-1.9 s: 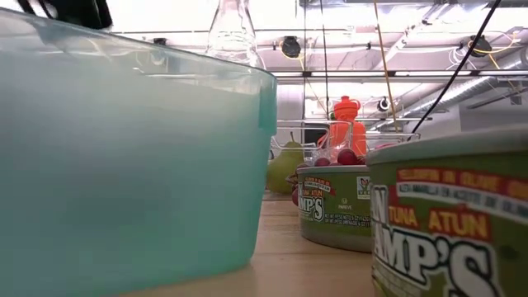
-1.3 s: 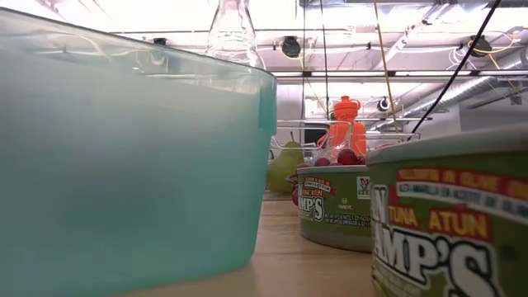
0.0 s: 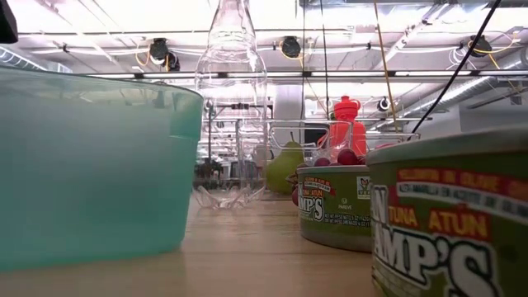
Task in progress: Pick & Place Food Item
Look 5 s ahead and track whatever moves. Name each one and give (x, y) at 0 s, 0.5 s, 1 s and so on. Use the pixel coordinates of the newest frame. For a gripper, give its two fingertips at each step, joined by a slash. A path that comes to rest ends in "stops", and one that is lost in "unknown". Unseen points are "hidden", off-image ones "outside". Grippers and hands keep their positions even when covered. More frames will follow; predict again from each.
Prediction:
left gripper: (2, 43)/(14, 41) outside (12, 120)/(35, 121) (18, 122)/(35, 123) (32, 122)/(47, 123) outside outside outside outside (92, 0)/(87, 0) (107, 19)/(101, 14)
right gripper: outside outside outside outside outside outside outside outside outside (293, 12)/(309, 17) (261, 15)/(278, 20)

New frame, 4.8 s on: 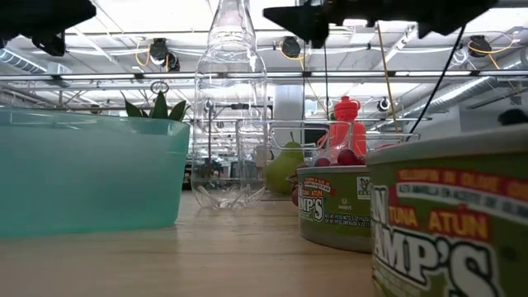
clear plastic bottle: (230, 106) (230, 106) (230, 106) (230, 106) (230, 106) (241, 98) (298, 61) (354, 25) (381, 35) (375, 83) (372, 117)
left gripper: (96, 12)/(89, 7) (123, 30)/(118, 25) (136, 46)/(131, 41) (135, 51)/(131, 47) stops
right gripper: (263, 12)/(280, 18) (257, 19)/(275, 23) (240, 9)/(253, 10) (222, 0)/(223, 3) (216, 1)/(211, 7) (216, 2)/(210, 10) outside outside outside (355, 25)/(350, 29) (354, 48)/(349, 52)

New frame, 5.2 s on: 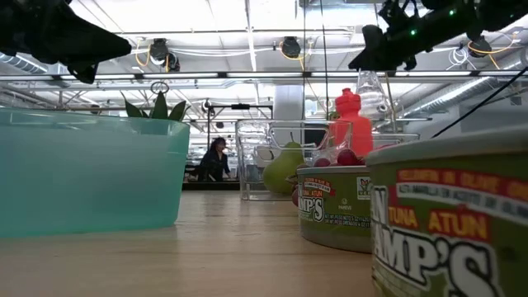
right gripper: (353, 64)/(348, 67) (358, 70)/(352, 73) (371, 76)/(365, 78) (398, 75)/(398, 72) (425, 73)/(432, 66) (441, 87)/(455, 79) (438, 125)/(462, 120) (438, 159)/(466, 158) (441, 190)/(464, 190) (410, 139)/(422, 141) (368, 76)/(371, 81)

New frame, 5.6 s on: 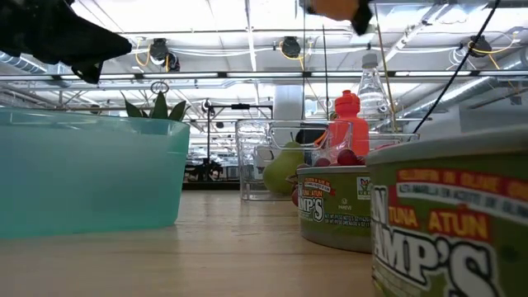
yellow mango: (333, 2) (281, 70) (275, 130) (278, 136) (282, 173) (283, 179) stops
left gripper: (132, 48)/(128, 44) (132, 45)/(128, 41) (132, 45)/(128, 41) (132, 45)/(128, 41) (132, 45)/(128, 41) (132, 47)/(128, 43) (134, 46)/(129, 42) (136, 45)/(131, 40) (149, 33)/(144, 28) outside outside
right gripper: (318, 0)/(309, 8) (268, 75)/(274, 75) (265, 139)/(270, 133) (268, 148)/(273, 139) (271, 147)/(265, 144) outside outside outside (376, 44)/(399, 35) (385, 77)/(397, 62) (394, 73)/(405, 59)

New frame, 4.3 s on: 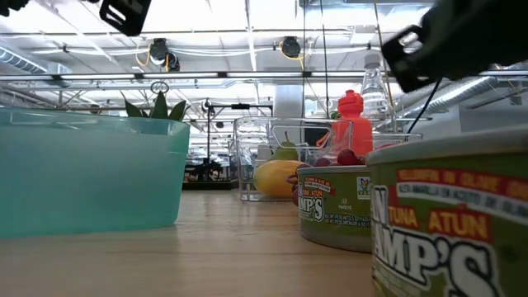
green tuna can: (363, 208) (363, 208) (363, 208) (362, 208) (360, 209) (348, 205) (335, 197) (332, 168) (331, 167) (309, 167) (297, 161)
left gripper: outside outside outside outside outside outside (175, 41)/(146, 18) (244, 45)/(223, 35) (259, 79)/(239, 64) (238, 138)/(274, 108) (283, 157)/(275, 110)
right gripper: (394, 68)/(408, 59) (372, 92)/(381, 66) (415, 65)/(433, 62) (413, 114)/(455, 114) (421, 151)/(481, 147) (402, 170)/(439, 172) (362, 158)/(378, 168) (346, 122)/(363, 136) (341, 118)/(356, 134) (304, 120)/(340, 124) (288, 103)/(336, 116)

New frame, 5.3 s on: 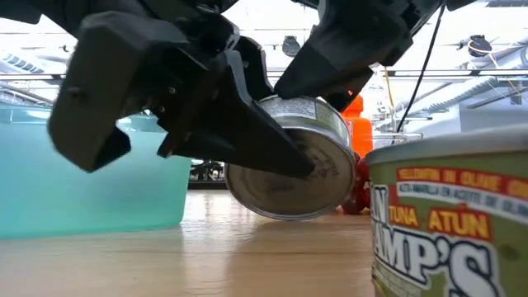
green tuna can: (290, 158) (194, 97) (122, 72) (140, 130) hidden hidden hidden hidden hidden hidden hidden
left gripper: (310, 168)/(276, 111) (209, 99)/(196, 68) (127, 69)/(137, 60) (132, 134)/(153, 127) (122, 147)/(157, 138) (110, 120)/(145, 111) (109, 69)/(125, 62) (108, 18)/(105, 13) outside outside outside
right gripper: (279, 92)/(334, 111) outside outside (337, 51)/(363, 61) (334, 56)/(362, 68) (333, 60)/(359, 71) (334, 62)/(355, 73) (334, 65)/(351, 75) (325, 82)/(339, 93) (332, 79)/(360, 87) (353, 56)/(404, 59)

